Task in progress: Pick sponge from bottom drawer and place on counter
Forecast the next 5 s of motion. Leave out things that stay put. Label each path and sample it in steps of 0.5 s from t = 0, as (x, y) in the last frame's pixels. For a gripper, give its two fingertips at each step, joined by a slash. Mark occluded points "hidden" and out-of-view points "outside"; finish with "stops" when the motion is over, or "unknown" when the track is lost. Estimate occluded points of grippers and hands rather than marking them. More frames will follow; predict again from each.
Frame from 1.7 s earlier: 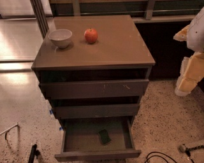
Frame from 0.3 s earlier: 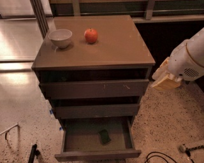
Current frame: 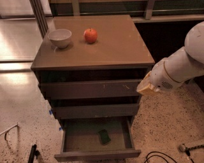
robot gripper: (137, 91)/(138, 87) (136, 91)/(137, 87) (135, 91)/(136, 87) (124, 105)/(125, 102) (113, 119)/(113, 117) (112, 119)/(113, 117) (111, 121)/(112, 119) (108, 126)/(109, 125) (107, 133)/(107, 131) (106, 134)/(107, 132) (106, 137)/(106, 135)

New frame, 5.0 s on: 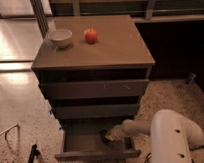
green and yellow sponge: (105, 137) (105, 137) (105, 137) (105, 137) (104, 136) (104, 135) (104, 134) (103, 135) (102, 132) (102, 131) (101, 129)
robot gripper: (106, 137)/(106, 135) (105, 142)/(107, 133) (104, 145)/(108, 131) (103, 147)/(109, 130) (103, 146)/(109, 129) (102, 144)/(108, 129) (102, 142)/(107, 130) (101, 143)/(106, 130) (101, 140)/(106, 127) (102, 139)/(105, 125) (101, 138)/(103, 123)

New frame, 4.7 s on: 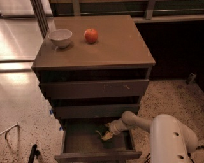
green and yellow sponge: (102, 131) (100, 128) (98, 126) (97, 121) (97, 118) (97, 111) (95, 103) (94, 94) (95, 78) (94, 75) (93, 67)
robot gripper: (102, 139)/(105, 125) (100, 137)/(103, 122) (99, 135)/(101, 118) (98, 131)/(100, 113) (98, 128)/(100, 110) (97, 122)/(100, 103) (96, 114)/(99, 95) (95, 106)/(99, 85) (95, 90)/(100, 70) (94, 87)/(99, 67) (93, 79)/(98, 59)

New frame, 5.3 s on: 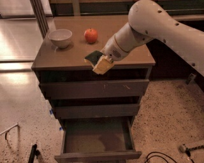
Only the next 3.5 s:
green and yellow sponge: (94, 60) (96, 52) (96, 49) (95, 49) (95, 50) (94, 50) (94, 52) (93, 53)
robot gripper: (94, 72)/(100, 52) (96, 63)/(101, 45) (95, 60)/(101, 42) (94, 59)/(100, 42) (93, 59)/(99, 43) (93, 60)/(99, 43) (93, 62)/(100, 42) (93, 64)/(102, 40)

